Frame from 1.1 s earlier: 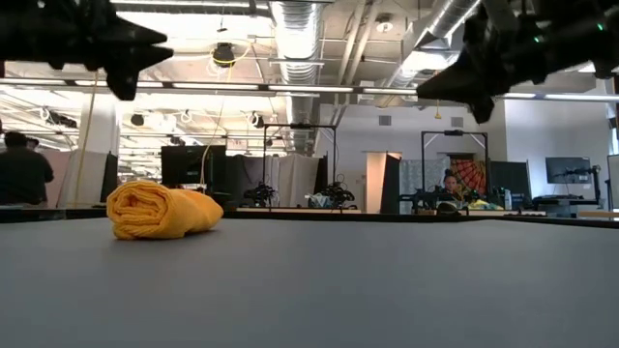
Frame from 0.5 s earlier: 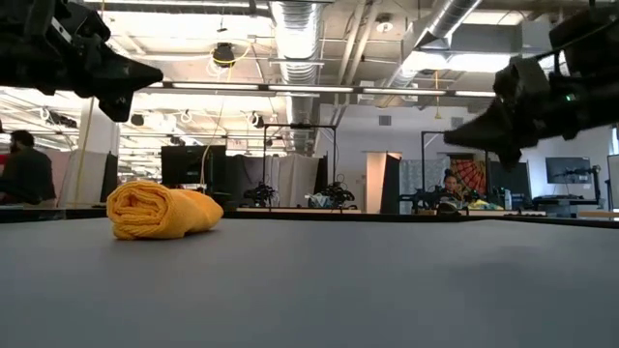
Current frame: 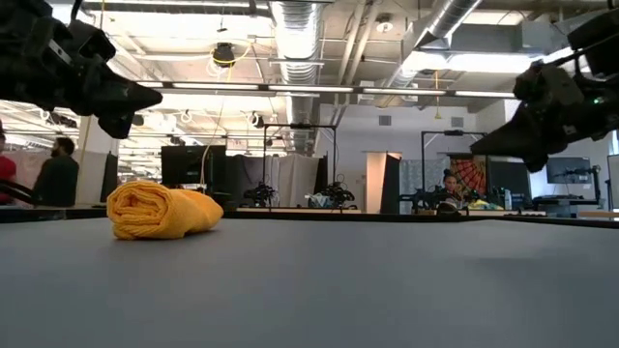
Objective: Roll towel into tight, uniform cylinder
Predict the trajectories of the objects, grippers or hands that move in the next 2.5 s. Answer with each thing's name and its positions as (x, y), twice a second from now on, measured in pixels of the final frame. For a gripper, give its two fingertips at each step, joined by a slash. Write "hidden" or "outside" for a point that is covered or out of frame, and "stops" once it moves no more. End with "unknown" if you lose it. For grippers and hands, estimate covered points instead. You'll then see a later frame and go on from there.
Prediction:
right gripper: (471, 148)/(533, 171) (472, 132)/(529, 156) (473, 120)/(526, 144) stops

